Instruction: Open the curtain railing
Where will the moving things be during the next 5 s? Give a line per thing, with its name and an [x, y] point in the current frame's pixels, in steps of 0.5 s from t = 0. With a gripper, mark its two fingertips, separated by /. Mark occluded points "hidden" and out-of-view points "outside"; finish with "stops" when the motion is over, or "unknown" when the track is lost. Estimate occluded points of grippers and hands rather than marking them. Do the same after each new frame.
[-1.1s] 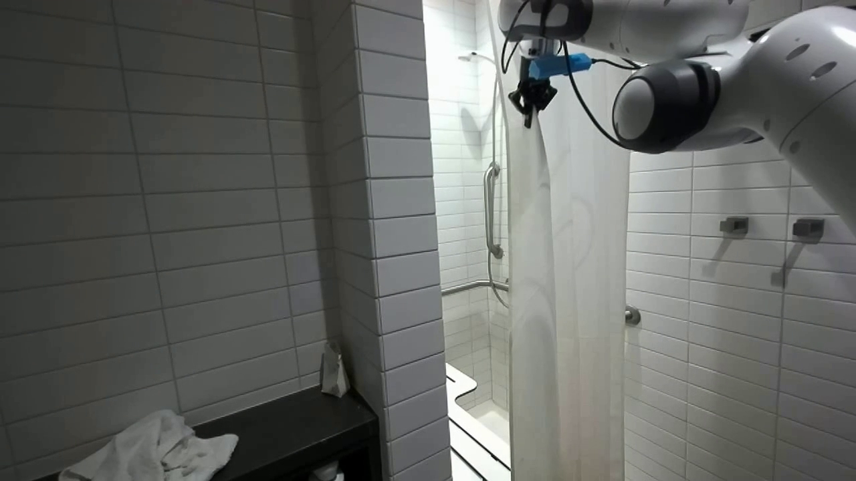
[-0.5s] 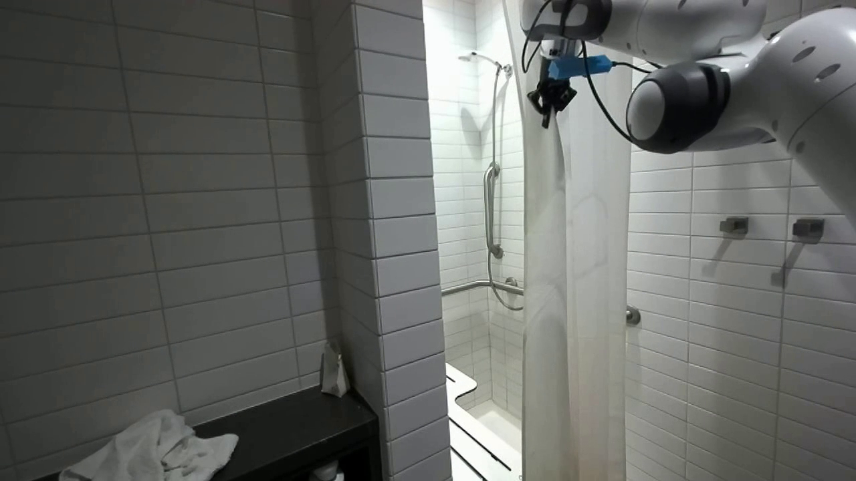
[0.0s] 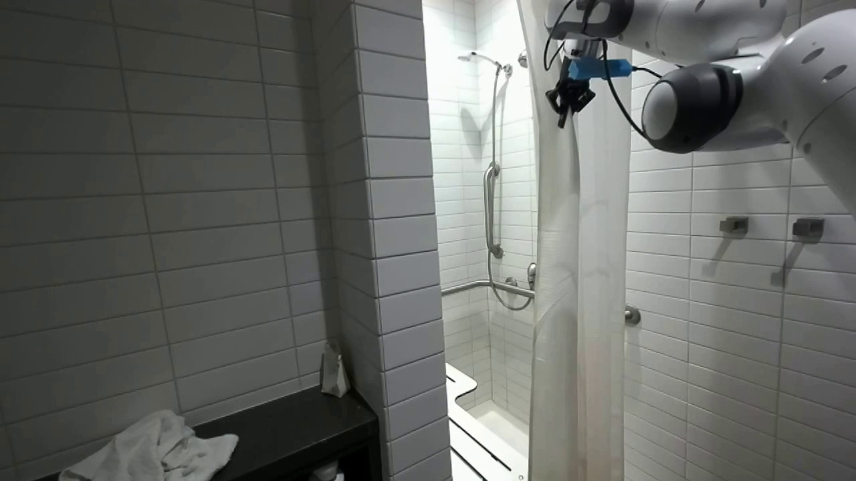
white shower curtain: [579, 247] [586, 245] [591, 246] [593, 243] [595, 239] [598, 235] [585, 233] [578, 236] [581, 240] [585, 244] [586, 245]
gripper: [563, 129]/[562, 129] [574, 130]/[573, 130] [582, 129]/[581, 129] [596, 127]/[595, 127] [608, 135]/[597, 134] [611, 121]/[584, 120] [615, 87]/[585, 89] [612, 90]/[582, 90] [607, 111]/[577, 113] [608, 136]/[578, 140] [610, 132]/[580, 136]

